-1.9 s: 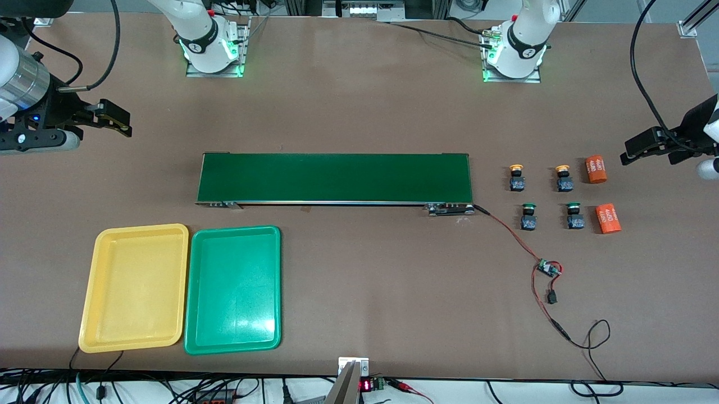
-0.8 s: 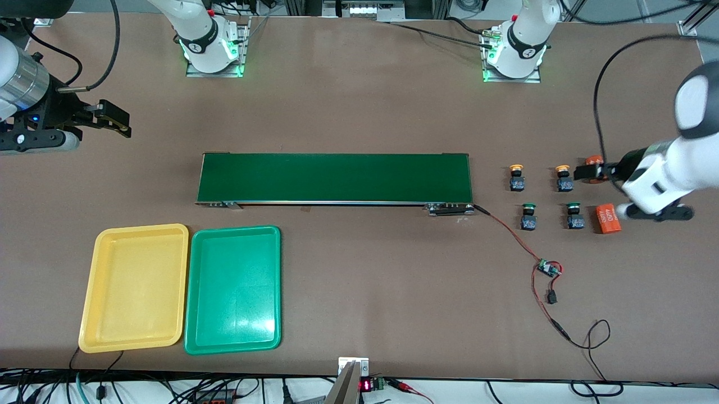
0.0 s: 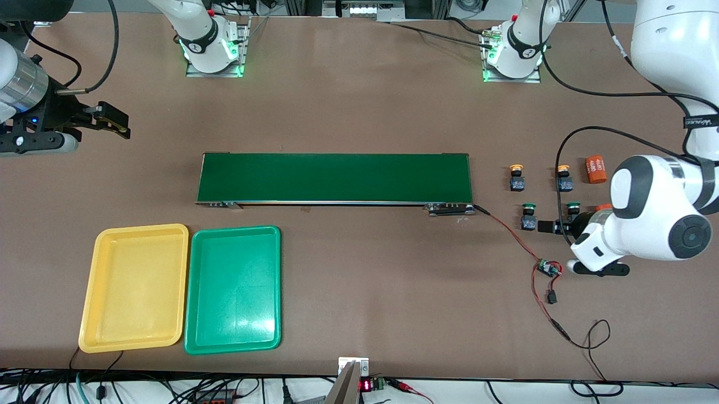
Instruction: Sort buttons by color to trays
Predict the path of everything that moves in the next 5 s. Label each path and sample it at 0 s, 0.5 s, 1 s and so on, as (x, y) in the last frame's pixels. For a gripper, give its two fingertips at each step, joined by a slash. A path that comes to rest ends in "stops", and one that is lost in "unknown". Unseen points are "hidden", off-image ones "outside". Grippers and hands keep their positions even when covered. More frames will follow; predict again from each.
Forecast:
green push button: (528, 217) (528, 217) (528, 217) (528, 217) (527, 217) (525, 214) (524, 212) (506, 205) (483, 197) (461, 187) (439, 177)
robot's left gripper: (539, 226)/(571, 227) (523, 222)/(552, 224) (516, 219)/(544, 220) (514, 216)/(541, 218) (517, 216)/(534, 218) (520, 217)/(532, 219) (519, 212)/(532, 215) (506, 207)/(520, 211) (462, 189)/(475, 191) (442, 181)/(455, 183) (430, 174)/(448, 177)
robot's right gripper: (82, 138)/(127, 135) (82, 138)/(126, 135) (82, 138)/(126, 136) (82, 138)/(127, 135) (82, 138)/(126, 136) (80, 139)/(125, 137) (72, 139)/(117, 138) (60, 138)/(107, 139) (74, 151)/(118, 150) (80, 153)/(124, 151) (80, 147)/(123, 145)

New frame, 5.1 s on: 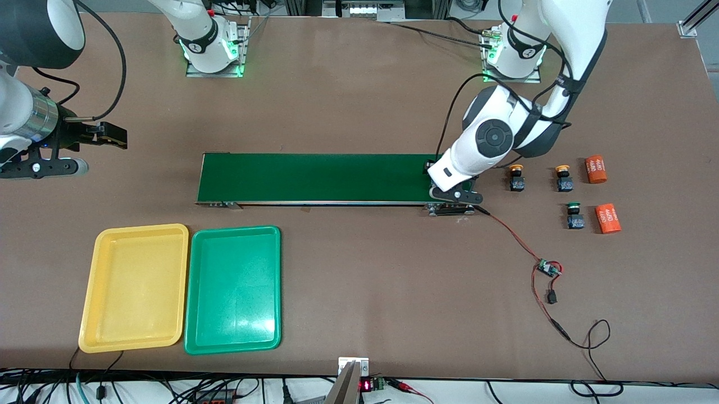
green push button: (435, 175) (431, 176) (424, 176) (417, 176) (410, 176) (404, 176) (398, 176) (392, 176) (385, 176) (379, 176) (373, 176)
green push button: (574, 215) (574, 215) (574, 215) (574, 215) (574, 215) (574, 215) (575, 217) (535, 201) (486, 184) (453, 179) (427, 175)
robot's left gripper: (429, 175)/(451, 178) (484, 198)/(515, 195) (552, 211)/(584, 204) (573, 218)/(603, 214) (564, 217)/(594, 214) (560, 215)/(585, 214) (568, 218)/(581, 218) (542, 209)/(557, 211) (465, 179)/(478, 181) (431, 173)/(444, 174) (421, 174)/(442, 176)
robot's right gripper: (80, 147)/(123, 145) (81, 148)/(124, 146) (79, 147)/(122, 145) (77, 147)/(120, 145) (77, 147)/(120, 145) (90, 133)/(131, 131) (112, 118)/(149, 116) (157, 130)/(193, 128) (194, 136)/(229, 135) stops

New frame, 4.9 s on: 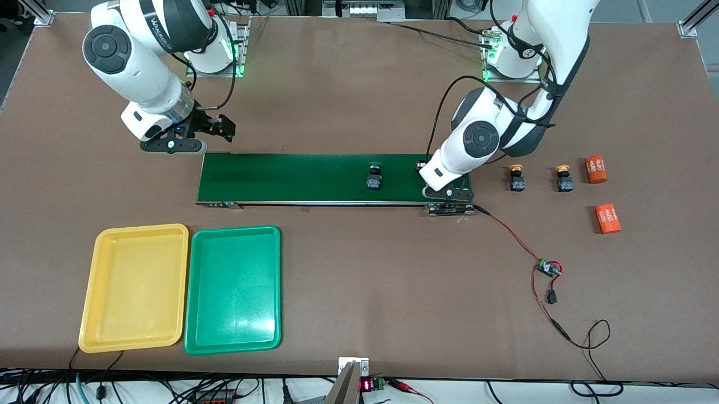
green push button: (374, 176) (367, 176) (360, 176) (354, 176) (347, 176) (340, 176) (334, 176) (328, 176) (322, 176) (316, 177) (309, 179)
green push button: (428, 175) (424, 175) (417, 175) (410, 175) (404, 175) (397, 175) (391, 175) (385, 175) (379, 175) (372, 175) (366, 175)
yellow push button: (517, 177) (517, 177) (517, 177) (517, 177) (517, 177) (514, 178) (510, 185) (487, 183) (454, 177) (437, 175) (434, 175)
robot's left gripper: (423, 173)/(440, 175) (448, 181)/(479, 180) (496, 186)/(524, 185) (508, 183)/(535, 184) (502, 181)/(528, 181) (507, 178)/(519, 179) (511, 189)/(523, 192) (473, 182)/(486, 186) (446, 177)/(459, 180) (433, 175)/(448, 177) (450, 187)/(480, 186)
robot's right gripper: (194, 139)/(228, 139) (233, 144)/(267, 144) (271, 150)/(302, 153) (283, 157)/(314, 159) (289, 158)/(319, 162) (293, 158)/(323, 162) (292, 160)/(322, 163) (294, 162)/(324, 165) (300, 163)/(329, 165) (309, 167)/(326, 168) (307, 171)/(321, 171)

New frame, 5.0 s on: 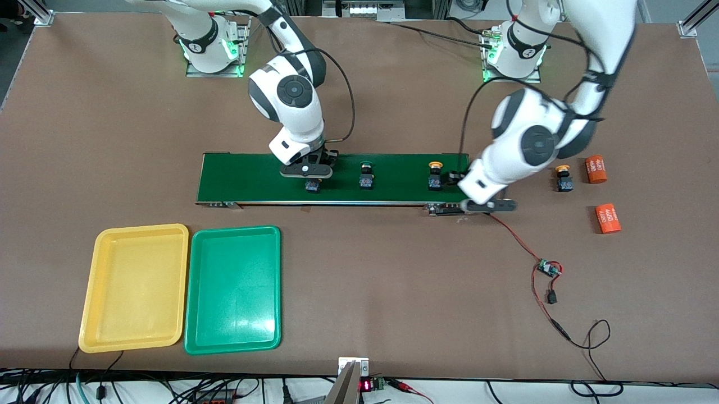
green push button: (313, 178) (263, 187) (224, 219) (217, 243) (211, 267) (210, 269) (214, 269) (222, 267) stops
green push button: (366, 175) (359, 175) (353, 175) (347, 175) (341, 175) (335, 175) (328, 175) (322, 175) (316, 175) (309, 175) (302, 175)
yellow push button: (435, 175) (428, 175) (422, 175) (416, 175) (409, 175) (404, 175) (398, 175) (391, 175) (385, 175) (378, 175) (371, 175)
yellow push button: (564, 178) hidden (564, 178) (564, 178) (564, 178) (564, 178) (559, 182) (528, 185) (468, 174) (447, 174) (440, 173)
robot's left gripper: (445, 185)/(475, 185) (511, 200)/(538, 192) (546, 197)/(573, 189) (547, 185)/(575, 182) (544, 181)/(573, 180) (554, 179)/(574, 180) (558, 182)/(571, 183) (520, 193)/(534, 197) (462, 179)/(475, 182) (443, 177)/(455, 179) (433, 179)/(454, 182)
robot's right gripper: (309, 170)/(322, 171) (257, 173)/(273, 173) (214, 210)/(230, 211) (199, 249)/(213, 250) (208, 259)/(222, 260) (205, 259)/(218, 260) (213, 258)/(226, 259) (216, 258)/(230, 257) (211, 258)/(236, 256) (224, 233)/(256, 233) (253, 202)/(285, 205)

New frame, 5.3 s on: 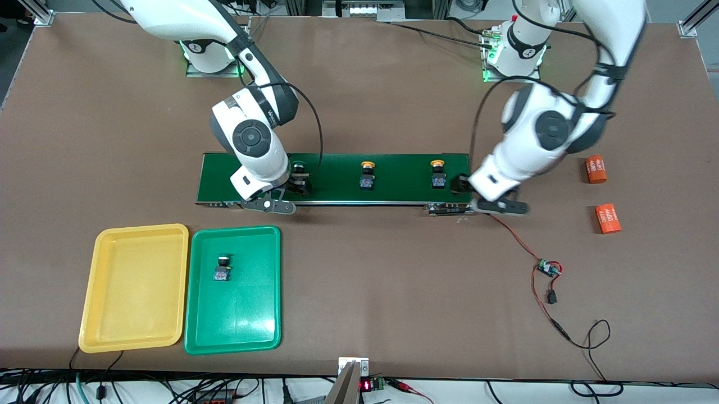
green push button: (298, 175) (292, 176) (286, 177) (276, 184) (252, 212) (247, 245) stops
yellow push button: (367, 175) (360, 175) (354, 175) (347, 175) (341, 175) (334, 175) (328, 175) (321, 175) (315, 175) (308, 175) (302, 175)
yellow push button: (438, 174) (431, 174) (424, 174) (418, 174) (413, 174) (405, 174) (399, 174) (393, 174) (386, 174) (380, 174) (373, 174)
orange cylindrical battery: (595, 169) (595, 169) (595, 169) (595, 169) (595, 169) (595, 169) hidden hidden hidden hidden (447, 177)
robot's left gripper: (453, 193)/(484, 197) (544, 199)/(571, 196) (594, 180)/(622, 174) (590, 171)/(619, 168) (585, 172)/(613, 170) (589, 170)/(604, 170) (592, 178)/(608, 179) (556, 194)/(573, 201) (487, 183)/(500, 194) (455, 170)/(461, 185) (446, 170)/(449, 184)
robot's right gripper: (269, 190)/(300, 194) (270, 185)/(300, 189) (277, 180)/(292, 181) (268, 185)/(282, 186) (246, 217)/(261, 217) (240, 251)/(253, 251) (240, 254)/(253, 254) (238, 255)/(252, 255) (231, 254)/(256, 254) (225, 249)/(252, 250) (234, 220)/(267, 224)

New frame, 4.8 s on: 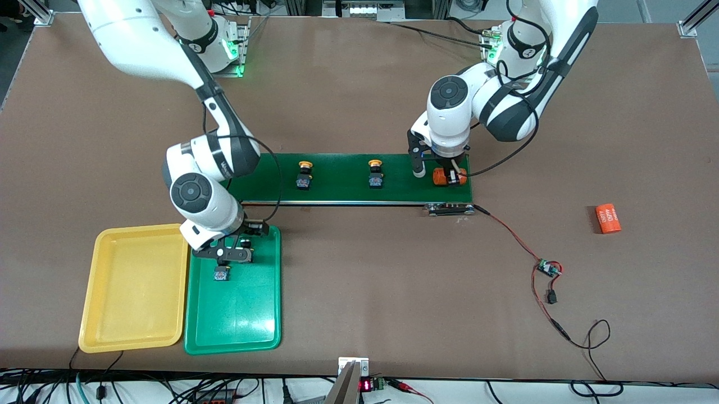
yellow push button: (304, 175) (298, 175) (291, 175) (286, 175) (280, 175) (251, 186) (219, 198) (172, 233) (145, 254) (139, 258) (135, 260)
yellow push button: (375, 174) (369, 174) (362, 174) (355, 174) (349, 174) (343, 174) (337, 174) (330, 174) (324, 174) (317, 174) (310, 174)
orange cylindrical battery: (449, 176) (443, 177) (436, 178) (430, 176) (423, 176) (416, 176) (410, 176) (403, 176) (397, 176) (390, 176) (383, 176)
orange cylindrical battery: (608, 219) (608, 219) (608, 219) (608, 219) (608, 219) (608, 219) (608, 219) (608, 219) (608, 219) (556, 204) (493, 186)
robot's left gripper: (447, 170)/(450, 184) (444, 166)/(447, 185) (458, 172)/(466, 200) (555, 204)/(581, 227) (590, 205)/(622, 213) (607, 210)/(638, 208) (600, 216)/(630, 211) (592, 215)/(620, 210) (596, 215)/(612, 212) (586, 206)/(603, 212) (505, 179)/(515, 193)
robot's right gripper: (231, 232)/(259, 234) (245, 205)/(277, 210) (259, 190)/(291, 193) (261, 185)/(290, 188) (267, 185)/(283, 187) (254, 191)/(267, 191) (209, 212)/(224, 212) (162, 247)/(176, 246) (137, 264)/(151, 262) (122, 270)/(136, 268) (117, 268)/(141, 265)

